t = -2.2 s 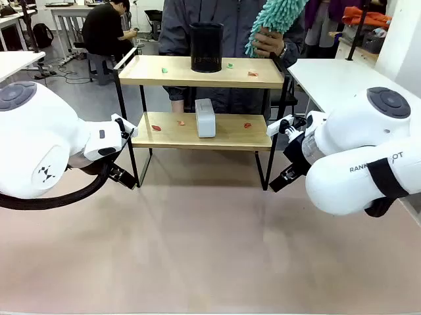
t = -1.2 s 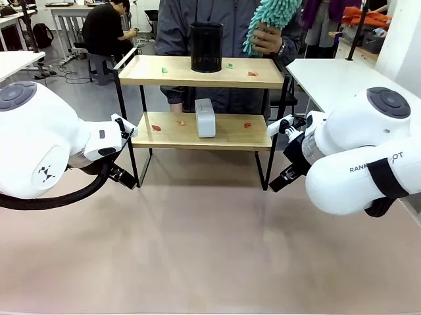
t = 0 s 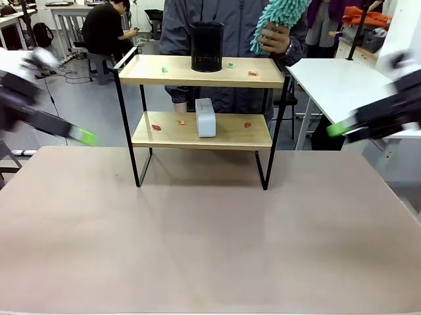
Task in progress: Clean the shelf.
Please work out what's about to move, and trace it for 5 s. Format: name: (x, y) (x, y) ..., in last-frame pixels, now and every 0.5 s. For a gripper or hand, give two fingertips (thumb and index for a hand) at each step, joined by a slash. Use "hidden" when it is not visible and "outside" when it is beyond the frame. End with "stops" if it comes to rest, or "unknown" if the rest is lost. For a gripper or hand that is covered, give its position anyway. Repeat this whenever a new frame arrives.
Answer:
turquoise microfiber duster: (282, 16) (289, 17) (304, 30) (330, 73) (331, 89) (329, 92) (328, 92) (328, 93) (328, 94) (328, 93) (324, 97)
hand on the right: (276, 19)/(266, 24) (281, 22)/(271, 27) (293, 33)/(282, 40) (309, 57)/(296, 75) (311, 67)/(300, 83) (310, 68)/(300, 86) (309, 68)/(299, 86) (308, 69)/(298, 86) (308, 69)/(298, 87) (307, 69)/(298, 87) (304, 80)/(296, 103)
robot's left gripper: (99, 148)/(93, 144) outside outside outside stops
robot's right gripper: (341, 143)/(328, 133) outside outside outside outside (380, 121)/(379, 84) (340, 126)/(341, 90) (340, 116)/(343, 79) (341, 110)/(343, 88) (340, 109)/(341, 93) (339, 105)/(339, 100)

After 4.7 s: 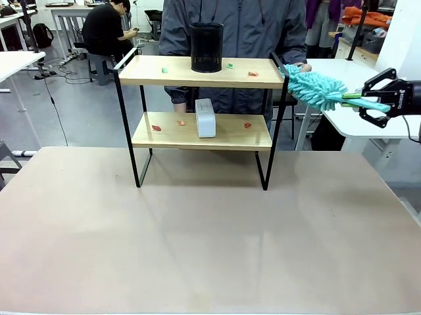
turquoise microfiber duster: (328, 93) (322, 100) (350, 85) (372, 79) (383, 82) (394, 85) (394, 85) (394, 85) (394, 85) (394, 85) (391, 105)
white rectangular box: (205, 118) (205, 118) (205, 118) (205, 118) (205, 118) (205, 118) (212, 94) (219, 71) (220, 42) (211, 5) (211, 8)
hand on the left: (186, 128)/(182, 139) (185, 128)/(180, 139) (175, 131)/(170, 141) (171, 131)/(167, 142) (172, 131)/(168, 142) (174, 130)/(169, 141) (174, 130)/(169, 141) (174, 129)/(170, 141) (172, 130)/(168, 141) (168, 131)/(163, 142) (166, 133)/(161, 143)
hand on the right: (307, 69)/(298, 87) (301, 88)/(295, 113) (275, 114)/(275, 131) (251, 118)/(255, 129) (233, 105)/(238, 114) (214, 91)/(221, 100) (220, 77)/(220, 85) (225, 62)/(220, 70) (226, 39)/(215, 44) (222, 1)/(206, 0) (222, 5)/(209, 0)
robot's right gripper: (339, 106)/(340, 98) (338, 107)/(339, 102) (356, 109)/(356, 104) outside outside outside outside outside outside outside outside

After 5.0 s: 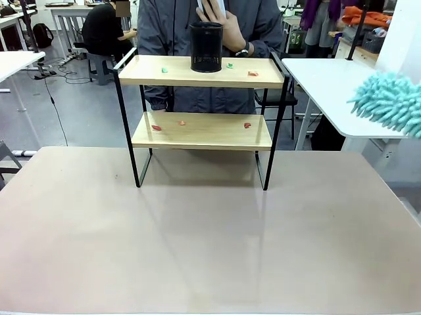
turquoise microfiber duster: (391, 105) (354, 167) (319, 159) (311, 159) (274, 146) (269, 129) (266, 121) (261, 124) (253, 131) (237, 129) (209, 131)
white rectangular box: (211, 8) (214, 5) (232, 1) hidden hidden hidden hidden hidden hidden hidden hidden
hand on the left: (166, 133)/(161, 143) (166, 133)/(162, 143) (178, 129)/(173, 140) (191, 127)/(187, 138) stops
hand on the right: (222, 5)/(209, 0) (225, 3)/(213, 0) (244, 0)/(228, 0) (262, 0)/(248, 0) (268, 0)/(253, 0) (268, 0)/(253, 0) (267, 0)/(252, 0) stops
robot's right gripper: outside outside (382, 199)/(378, 198) (362, 196)/(359, 195) (301, 173)/(296, 172) (285, 153)/(280, 152) (281, 141)/(276, 139) (270, 151)/(265, 150) (263, 159)/(259, 158) (249, 158)/(244, 157) (219, 158)/(215, 157)

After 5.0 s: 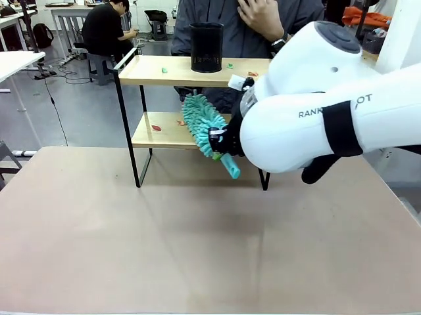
turquoise microfiber duster: (209, 131) (185, 133) (195, 139) (221, 144) (247, 148) (355, 106) (394, 99) (393, 113) (393, 121) stops
white rectangular box: hidden hidden hidden hidden hidden hidden hidden hidden (231, 104) (234, 116) (234, 116)
red paper scrap: (156, 127) (153, 129) (146, 146) (144, 167) (143, 188) stops
orange paper scrap: (181, 123) (155, 126) (149, 146) (153, 174) (157, 202) stops
hand on the left: (194, 127)/(189, 138) (194, 127)/(189, 138) (194, 127)/(189, 138) (194, 127)/(189, 138) (194, 127)/(189, 138) (194, 127)/(189, 138) (194, 127)/(189, 138) (193, 127)/(188, 138) (191, 127)/(186, 138) (187, 127)/(183, 138) (182, 127)/(178, 138)
hand on the right: (264, 0)/(249, 0) (264, 0)/(249, 0) (264, 0)/(249, 0) (264, 0)/(249, 0) (264, 0)/(249, 0) (264, 0)/(249, 0) (257, 18)/(246, 22) (239, 62)/(240, 77) (227, 79)/(236, 95) (223, 54)/(235, 58) (197, 19)/(234, 0)
robot's right gripper: (219, 158)/(215, 157) (200, 159)/(196, 158) (215, 167)/(211, 166) (259, 179)/(256, 177) (290, 167)/(289, 164) outside outside outside outside stops

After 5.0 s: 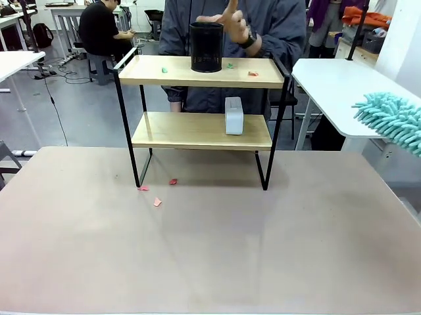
turquoise microfiber duster: (393, 121) (393, 121) (393, 81) (349, 52) (354, 37) (314, 35) (285, 39) (288, 55) (268, 64) (224, 65) (226, 66)
black mesh pen holder: (207, 47) (206, 19) (205, 7) (203, 10) (205, 9) (213, 10) (222, 9) (219, 8) (217, 7) (230, 6) (234, 7)
green paper scrap: (164, 70) (164, 70) (164, 70) (164, 70) (164, 70) (164, 70) (164, 70) (164, 70) (164, 70) (163, 70) (164, 108)
hand on the left: (182, 127)/(178, 138) (173, 129)/(169, 140) (167, 131)/(163, 142) (165, 132)/(161, 143) (167, 132)/(162, 143) (174, 130)/(169, 141) (178, 127)/(174, 138) (179, 127)/(175, 138) (176, 128)/(172, 139) (186, 128)/(181, 139) (190, 128)/(185, 139)
hand on the right: (197, 19)/(234, 0) (202, 6)/(221, 2) (201, 1)/(208, 3) (200, 2)/(203, 2) (201, 2)/(205, 1) (209, 2)/(213, 2) (218, 1)/(222, 1) (215, 1)/(218, 4) (213, 1)/(217, 4) (226, 1)/(230, 2) (230, 1)/(234, 3)
robot's right gripper: outside outside outside (392, 73)/(392, 66) (404, 72)/(405, 65) (334, 66)/(332, 62) (300, 63)/(297, 60) (305, 80)/(301, 76) (285, 90)/(281, 87) (243, 88)/(239, 85) (241, 83)/(237, 79)

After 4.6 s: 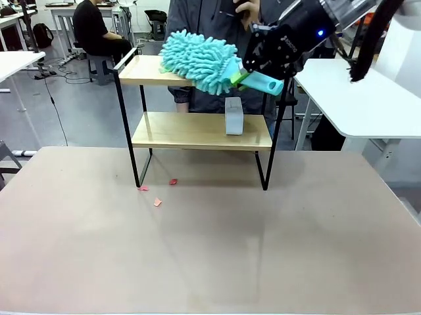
turquoise microfiber duster: (214, 65) (228, 67) (242, 68) (267, 72) (337, 83) (383, 128) (370, 162) (375, 157) (375, 157) (379, 115) (348, 126)
black mesh pen holder: (234, 6) (234, 7) (235, 8) (234, 11) (221, 21) (207, 38) (205, 47) stops
green paper scrap: (162, 70) (164, 118) (166, 165) (167, 203) stops
hand on the right: (229, 1)/(234, 1) (230, 1)/(234, 3) (231, 1)/(235, 5) (229, 2)/(235, 5) (217, 7)/(233, 2) (205, 19)/(226, 0) (207, 23)/(228, 5) (225, 26)/(245, 22) (267, 125)/(273, 133) (269, 141)/(272, 151) (270, 138)/(272, 149)
robot's right gripper: (237, 87)/(233, 83) (249, 88)/(246, 83) (278, 94)/(276, 89) (324, 74)/(324, 66) outside outside outside outside outside outside outside

